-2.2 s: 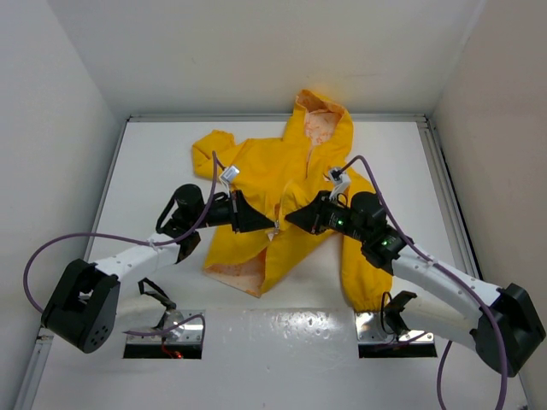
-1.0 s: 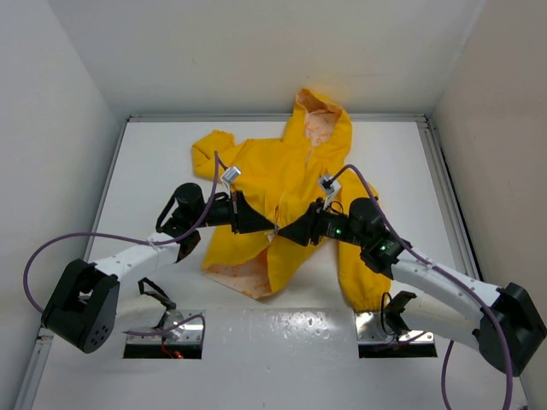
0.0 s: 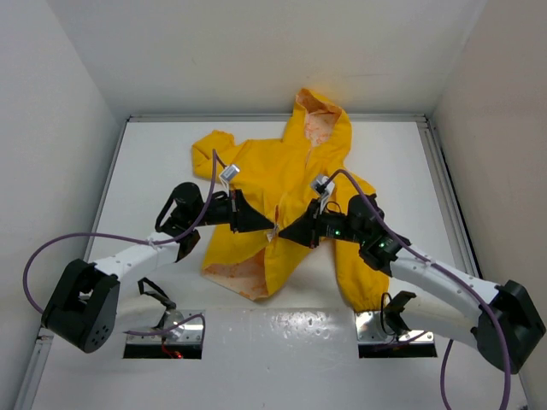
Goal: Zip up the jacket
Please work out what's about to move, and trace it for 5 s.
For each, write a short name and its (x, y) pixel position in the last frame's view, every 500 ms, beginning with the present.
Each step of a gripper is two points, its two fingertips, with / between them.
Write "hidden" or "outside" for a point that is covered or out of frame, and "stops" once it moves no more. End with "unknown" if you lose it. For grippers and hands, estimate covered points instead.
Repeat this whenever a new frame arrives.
robot's right gripper: (278, 232)/(279, 232) (279, 235)/(280, 234) (280, 236)/(284, 230) (284, 228)/(289, 224) (284, 222)/(288, 221) (283, 219)/(286, 218) (282, 215)/(282, 215) (280, 223)/(280, 223) (279, 227)/(279, 226) (278, 230)/(278, 230) (277, 235)/(277, 234)

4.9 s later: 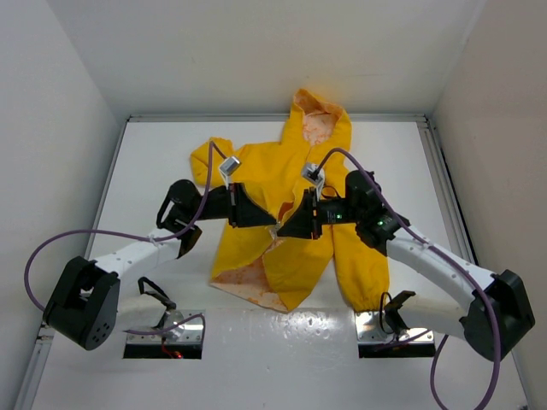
robot's left gripper: (276, 218)/(276, 218) (264, 185)/(269, 193) (258, 214)/(262, 237) (265, 218)/(267, 233) (271, 225)/(272, 241) (273, 226)/(274, 242) (275, 231)/(275, 235) (275, 235)/(275, 237) (277, 233)/(277, 233) (277, 234)/(277, 252) (280, 233)/(278, 250)
robot's right gripper: (277, 233)/(277, 232) (279, 249)/(279, 249) (279, 232)/(279, 232) (278, 231)/(278, 231) (277, 230)/(277, 231) (277, 232)/(277, 232) (277, 233)/(277, 233) (278, 237)/(278, 237) (280, 246)/(280, 246) (281, 250)/(281, 250) (287, 262)/(287, 262)

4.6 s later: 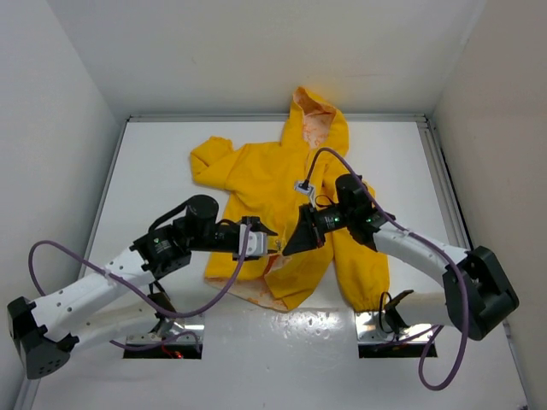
robot's left gripper: (277, 234)/(277, 249) (280, 235)/(278, 253) (281, 240)/(279, 255) (281, 241)/(279, 255) (281, 248)/(280, 256) (282, 251)/(281, 257) (281, 254)/(281, 254) (281, 251)/(281, 251) (283, 238)/(283, 238) (289, 215)/(289, 215) (287, 219)/(287, 219)
robot's right gripper: (282, 252)/(282, 252) (288, 262)/(288, 262) (286, 263)/(286, 262) (286, 263)/(286, 262) (285, 262)/(285, 261) (285, 260)/(285, 260) (283, 258)/(283, 258) (284, 262)/(284, 262) (289, 269)/(288, 265) (298, 242)/(299, 238) (322, 224)/(326, 224)

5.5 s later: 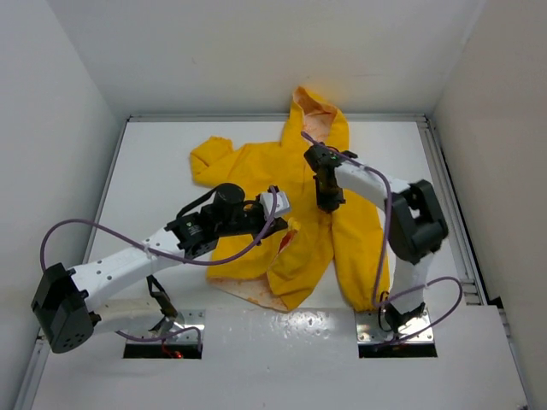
yellow hooded jacket: (291, 204) (286, 202) (274, 200) (268, 199) (268, 199) (268, 199) (268, 199) (268, 199) (270, 199) (283, 195) (300, 195)
robot's left gripper: (287, 225)/(287, 225) (290, 221)/(290, 221) (293, 225)/(293, 225) (286, 210)/(286, 210) (281, 208)/(281, 208) (269, 195)/(269, 195) (258, 188)/(258, 188) (242, 189)/(242, 189) (240, 189)/(240, 189) (253, 198)/(253, 198) (279, 209)/(279, 209)
robot's right gripper: (329, 211)/(330, 211) (321, 209)/(321, 209) (299, 194)/(307, 194) (303, 280)/(304, 278) (273, 224)/(277, 219) (272, 269)/(272, 268) (255, 278)/(255, 278) (234, 278)/(234, 277) (252, 275)/(252, 275) (300, 266)/(300, 265) (356, 261)/(356, 260)

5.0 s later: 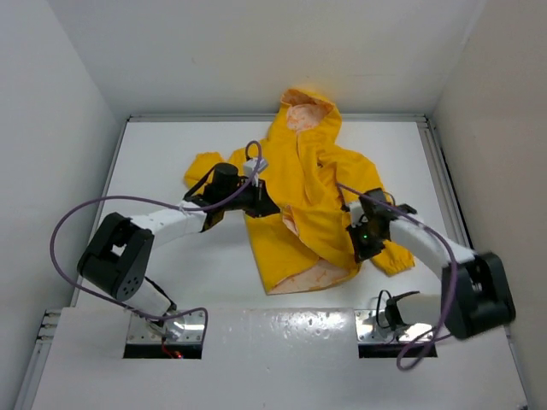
robot's left gripper: (279, 210)/(279, 210) (317, 219)/(317, 219) (318, 218)/(318, 218) (317, 216)/(317, 216) (318, 215)/(318, 215) (320, 219)/(320, 219) (307, 196)/(307, 196) (286, 153)/(286, 153) (273, 117)/(273, 117) (259, 105)/(275, 115) (218, 99)/(246, 108)
robot's right gripper: (356, 261)/(356, 260) (321, 240)/(325, 237) (308, 235)/(314, 233) (313, 231)/(321, 229) (311, 225)/(315, 223) (326, 237)/(327, 236) (337, 251)/(338, 250) (344, 259)/(345, 258) (350, 259)/(351, 259) (346, 264)/(358, 254) (338, 230)/(365, 211)

